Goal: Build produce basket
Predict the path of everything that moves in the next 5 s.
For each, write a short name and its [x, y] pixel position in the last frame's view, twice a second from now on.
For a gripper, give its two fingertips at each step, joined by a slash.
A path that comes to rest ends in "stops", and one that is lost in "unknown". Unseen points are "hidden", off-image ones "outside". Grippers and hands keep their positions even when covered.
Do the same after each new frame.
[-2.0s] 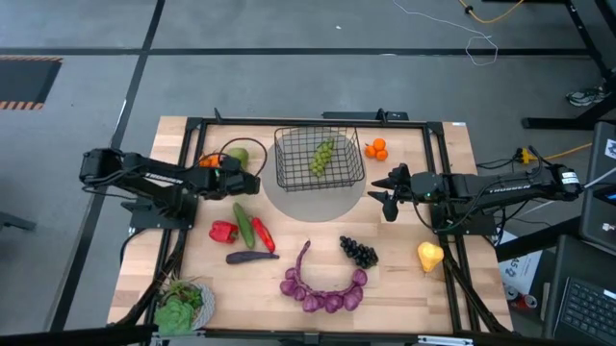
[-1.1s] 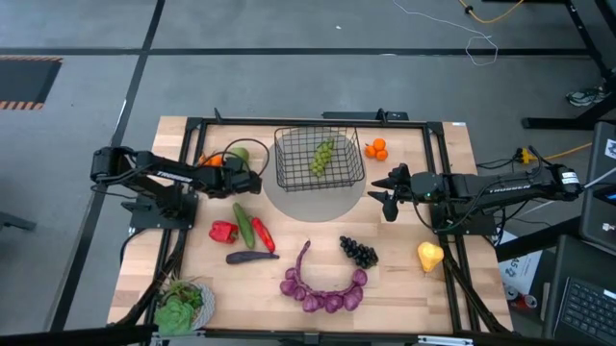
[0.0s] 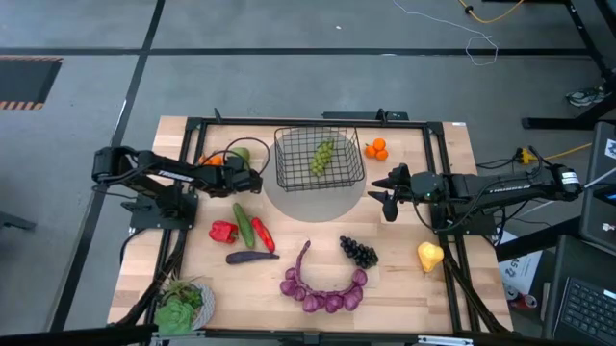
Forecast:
green pear: [239, 159] [240, 158] [240, 158] [241, 156] [242, 152] [259, 150] [279, 148] [289, 142] [292, 137] [293, 137] [297, 146]
robot's left gripper: [241, 175]/[248, 177] [242, 174]/[248, 175] [241, 173]/[247, 174] [244, 174]/[245, 174] [248, 167]/[248, 167] [269, 156]/[269, 156] [283, 163]/[283, 163] [292, 157]/[292, 157] stops

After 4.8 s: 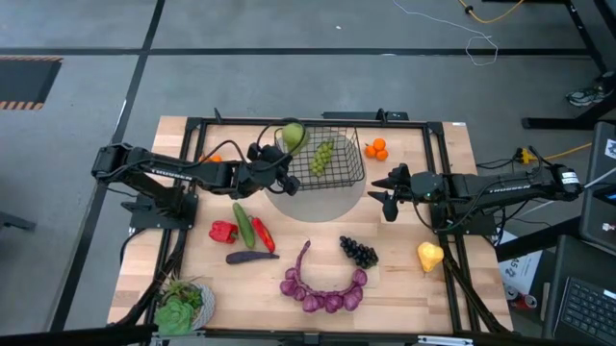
green pear: [293, 137] [301, 156] stops
robot's left gripper: [293, 156]/[294, 157] [293, 156]/[294, 157] [293, 156]/[293, 156] [293, 156]/[294, 157] [288, 158]/[288, 158] [265, 157]/[265, 157] [232, 151]/[232, 151] [218, 152]/[218, 152] [213, 151]/[213, 151] [202, 154]/[203, 154] [194, 164]/[194, 164]

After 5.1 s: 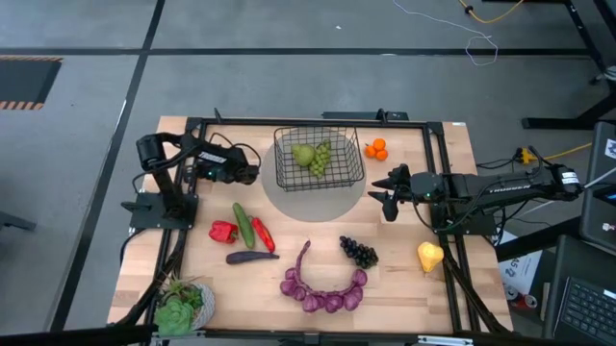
robot's left gripper: [194, 165]/[194, 165] [208, 158]/[208, 158] [233, 170]/[233, 170] [217, 173]/[218, 173] [226, 166]/[226, 166] [266, 157]/[266, 157] [256, 139]/[256, 139] [261, 151]/[262, 152] [262, 151]/[264, 152] stops

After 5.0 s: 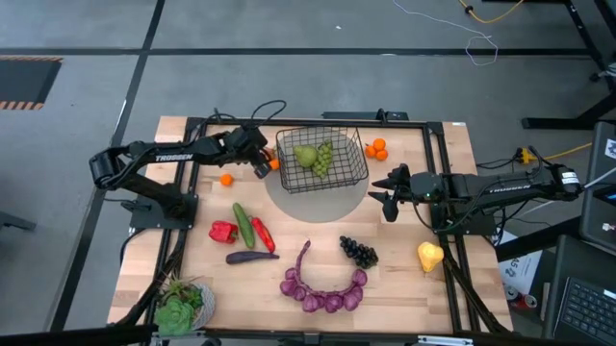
tangerine cluster: [271, 159] [272, 159] [272, 159] [272, 158] [270, 155] [263, 145] [259, 134] [290, 152] [305, 155] [314, 154] [309, 161]
robot's left gripper: [262, 148]/[267, 154] [263, 145]/[268, 152] [266, 148]/[270, 155] [269, 150]/[272, 155] [269, 150]/[269, 151] [257, 138]/[257, 138] [255, 135]/[255, 135] [287, 154]/[287, 154] [294, 158]/[294, 158] [306, 155]/[306, 155] [305, 152]/[306, 155]

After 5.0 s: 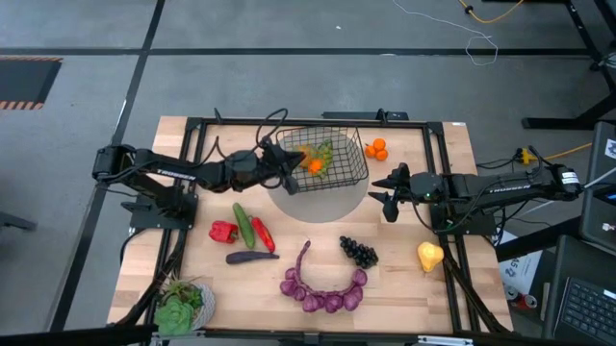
tangerine cluster: [309, 161] [301, 172] stops
robot's left gripper: [305, 152]/[306, 155] [312, 172]/[313, 177] [309, 188]/[310, 193] [306, 185]/[307, 190] [301, 181]/[303, 186] [294, 175]/[297, 179] [283, 171]/[287, 176] [277, 179]/[280, 183] [258, 200]/[261, 203] [252, 217]/[255, 220] [256, 233]/[259, 236]

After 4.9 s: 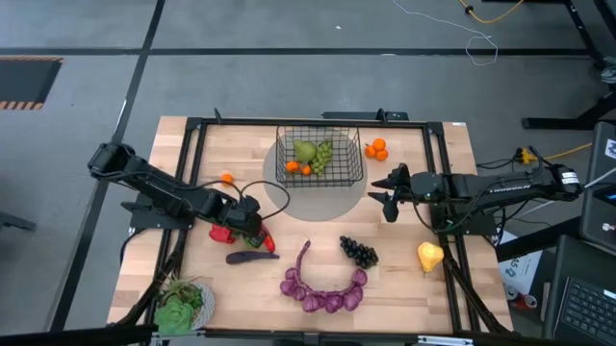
red chili pepper: [264, 234] [266, 231] [267, 229] [267, 227] [268, 225] stops
robot's left gripper: [255, 229]/[258, 232] [256, 226]/[260, 229] [262, 199]/[265, 202] [264, 200]/[264, 201] [260, 242]/[260, 242] [264, 233]/[264, 233] [265, 221]/[269, 224] [266, 204]/[272, 209] [271, 212]/[277, 217] [268, 229]/[274, 233] [267, 220]/[276, 226]

